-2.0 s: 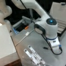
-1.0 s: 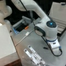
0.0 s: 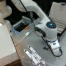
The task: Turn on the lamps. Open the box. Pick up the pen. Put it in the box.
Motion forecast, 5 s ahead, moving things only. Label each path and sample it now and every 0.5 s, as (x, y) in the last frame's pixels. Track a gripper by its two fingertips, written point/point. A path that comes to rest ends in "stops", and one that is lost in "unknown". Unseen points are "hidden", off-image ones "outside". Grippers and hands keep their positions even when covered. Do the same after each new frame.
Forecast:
black and silver pen: (49, 49) (49, 49) (49, 49) (49, 49) (49, 49) (49, 49) (49, 49) (49, 50) (49, 51) (48, 49) (48, 48)
gripper: (51, 50)/(51, 49) (51, 49)/(51, 49) (52, 51)/(50, 48) (53, 53)/(49, 46) (53, 53)/(49, 46) (53, 53)/(49, 46) (53, 53)/(49, 46) (52, 53)/(50, 48) (51, 51)/(51, 50) (51, 51)/(51, 50) (50, 49)/(50, 48)

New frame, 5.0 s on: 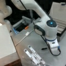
black and silver pen: (48, 48) (46, 44) (45, 39) (43, 35) (44, 32) (45, 28) (46, 25) (48, 22) (50, 21) (51, 22) (52, 24)
gripper: (50, 49)/(50, 48) (48, 44)/(48, 43) (47, 41)/(47, 40) (46, 37)/(46, 36) (45, 33)/(46, 32) (46, 30)/(46, 30) (47, 27)/(48, 26) (49, 24)/(50, 23) (52, 23)/(52, 22) (54, 24)/(54, 23) (53, 25)/(54, 24)

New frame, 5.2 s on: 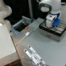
gripper: (53, 25)/(54, 25) (53, 26)/(54, 25) (52, 27)/(54, 24) (51, 27)/(55, 23) (49, 25)/(54, 21) (45, 25)/(50, 21) (40, 30)/(46, 25) (37, 33)/(44, 28) (37, 32)/(43, 28) (39, 30)/(41, 29) (40, 29)/(40, 29)

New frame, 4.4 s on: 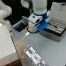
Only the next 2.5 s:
gripper: (39, 31)/(41, 29) (40, 29)/(40, 29) (39, 29)/(39, 29) (39, 28)/(39, 28) (39, 28)/(39, 28) (37, 30)/(40, 27)

